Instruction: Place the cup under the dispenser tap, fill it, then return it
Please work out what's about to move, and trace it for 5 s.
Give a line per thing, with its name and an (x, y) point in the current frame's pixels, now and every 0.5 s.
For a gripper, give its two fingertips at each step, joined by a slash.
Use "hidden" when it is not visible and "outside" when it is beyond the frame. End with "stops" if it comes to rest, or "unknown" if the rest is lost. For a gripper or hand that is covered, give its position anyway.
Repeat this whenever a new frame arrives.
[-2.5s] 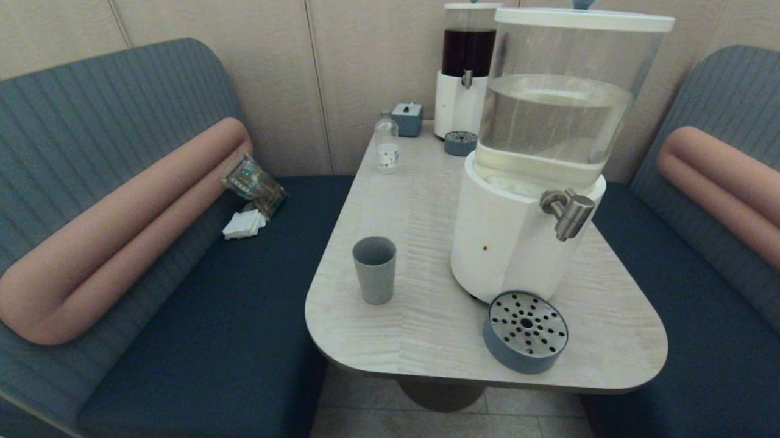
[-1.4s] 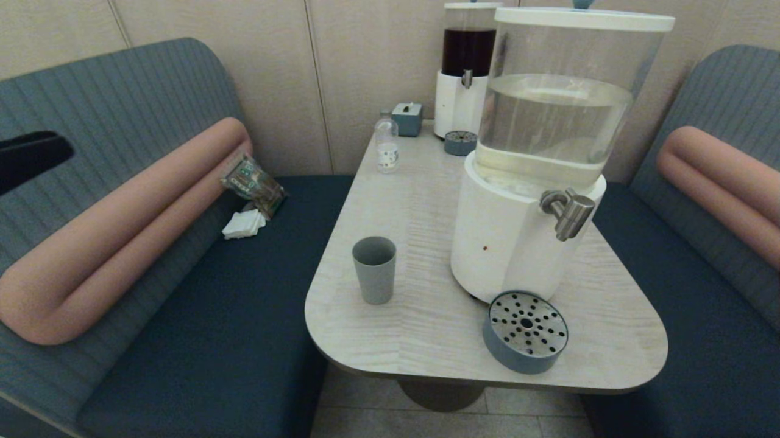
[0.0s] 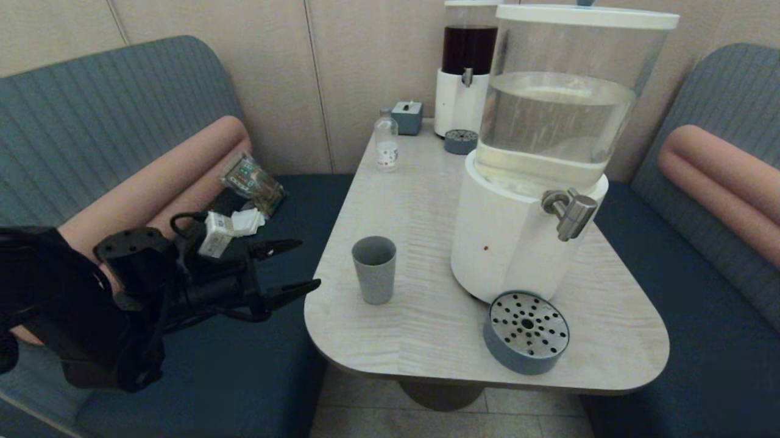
grey cup: (375, 270) (375, 270) (375, 270) (375, 269) (375, 268) (373, 264) (376, 260) (430, 263) (478, 264) (506, 268) (519, 277)
robot's left gripper: (298, 240)/(317, 278) (320, 250)/(335, 287) (348, 255)/(362, 293) (356, 251)/(373, 286) (370, 244)/(389, 280) (376, 242)/(392, 268) (381, 243)/(395, 265) (436, 240)/(452, 269) (487, 233)/(507, 264) (511, 245)/(531, 277) (525, 257)/(545, 288)

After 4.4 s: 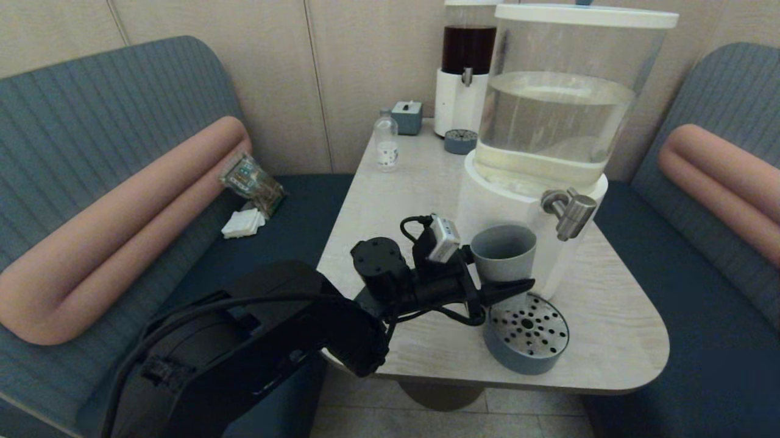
grey cup: (503, 266) (516, 276) (529, 285) (540, 292) stops
robot's left gripper: (507, 243)/(527, 274) (525, 254)/(545, 285) (525, 264)/(545, 294) (528, 264)/(556, 307) (526, 261)/(558, 309) (516, 266)/(550, 316) (506, 276)/(540, 327) (476, 284)/(510, 337) (385, 269)/(404, 296) (193, 208)/(194, 208) outside

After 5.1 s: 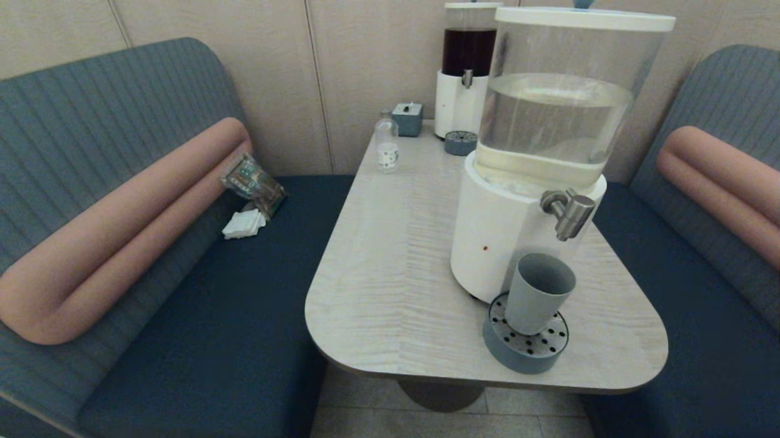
robot's right gripper: outside outside outside outside outside outside outside (684, 191)/(686, 191) (620, 193)/(621, 193) (599, 191)/(600, 191) (584, 190)/(585, 190)

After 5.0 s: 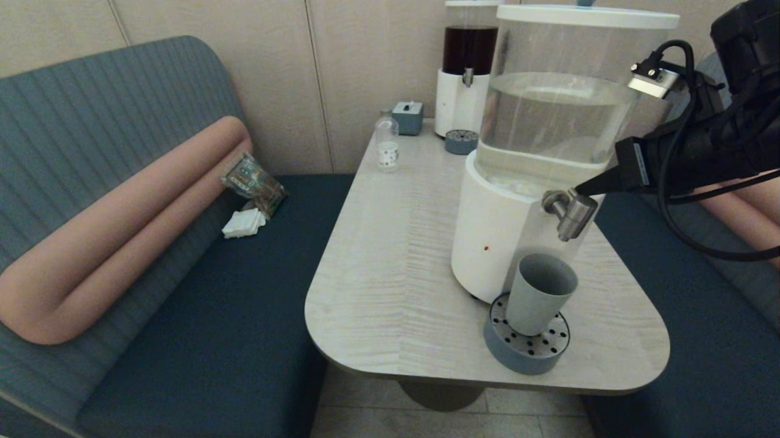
metal dispenser tap lever: (570, 201) (566, 199) (562, 198) stops
robot's right gripper: (584, 190)/(585, 190) (574, 190)/(575, 190) (564, 186)/(565, 186) (557, 189)/(558, 190) (555, 191)/(556, 191) (560, 179)/(561, 180) (602, 169)/(603, 169) (748, 200)/(749, 200) outside (729, 315)/(729, 313) outside

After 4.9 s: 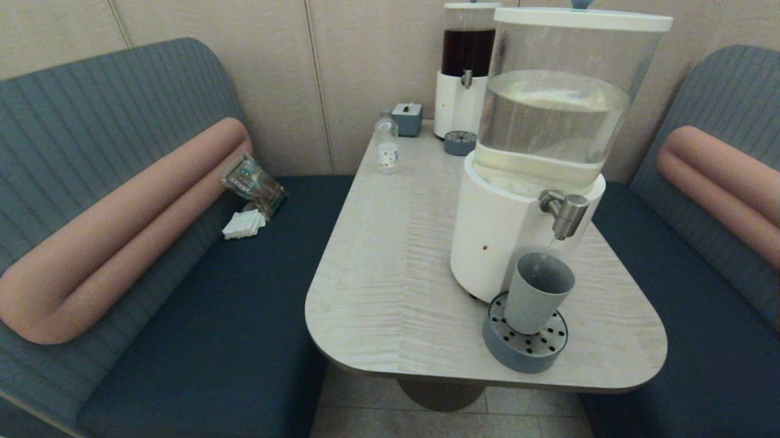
robot's left gripper: outside outside outside outside outside outside (111, 91)/(112, 90) (354, 130)/(355, 128) (442, 145)/(443, 143) (485, 186)/(486, 185) (511, 192)/(512, 191)

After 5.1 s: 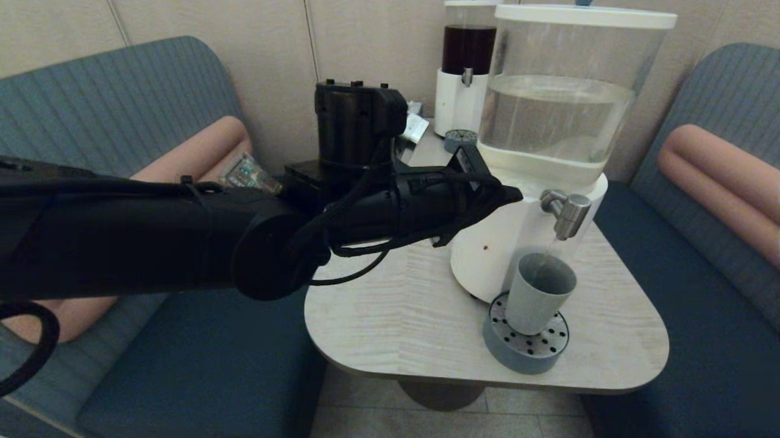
robot's left gripper: (513, 191)/(514, 190) (536, 195)/(537, 194) (541, 195)/(542, 194) (544, 191)/(545, 190) (545, 196)/(546, 195) (549, 193)/(550, 192) (557, 194)/(558, 193) (568, 192)/(569, 191) (562, 204)/(564, 203) (556, 197)/(557, 196) (554, 192)/(555, 191)

